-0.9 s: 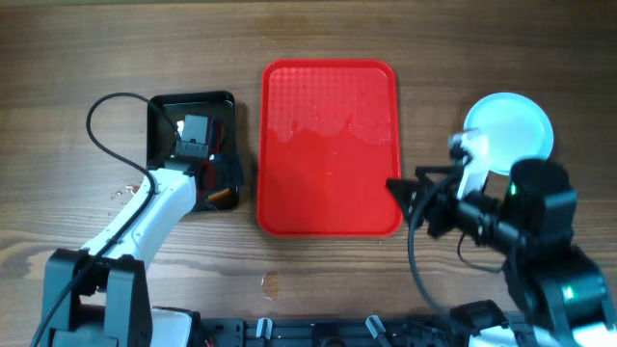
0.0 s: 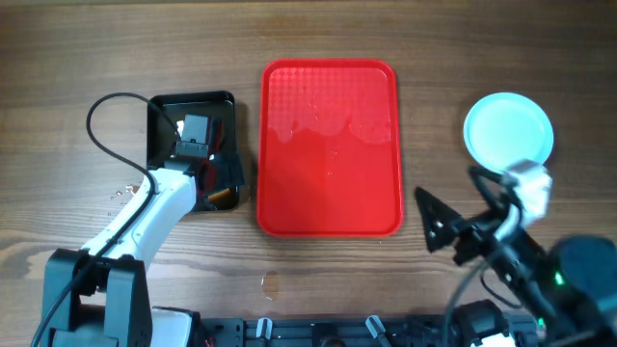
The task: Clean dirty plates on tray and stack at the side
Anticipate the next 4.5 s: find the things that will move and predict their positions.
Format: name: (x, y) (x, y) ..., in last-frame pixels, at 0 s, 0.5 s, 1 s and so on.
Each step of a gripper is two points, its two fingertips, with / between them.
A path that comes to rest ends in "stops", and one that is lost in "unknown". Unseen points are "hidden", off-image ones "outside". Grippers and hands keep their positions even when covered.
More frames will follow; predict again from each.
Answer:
robot's left gripper: (188, 179)/(233, 171) (188, 179)/(233, 171) (188, 179)/(233, 171) (188, 179)/(233, 171) (181, 165)/(230, 157) (131, 157)/(184, 140) (135, 183)/(178, 167) (148, 191)/(188, 176) stops
robot's right gripper: (418, 189)/(469, 168) (441, 178)/(493, 172) (425, 180)/(471, 176) stops

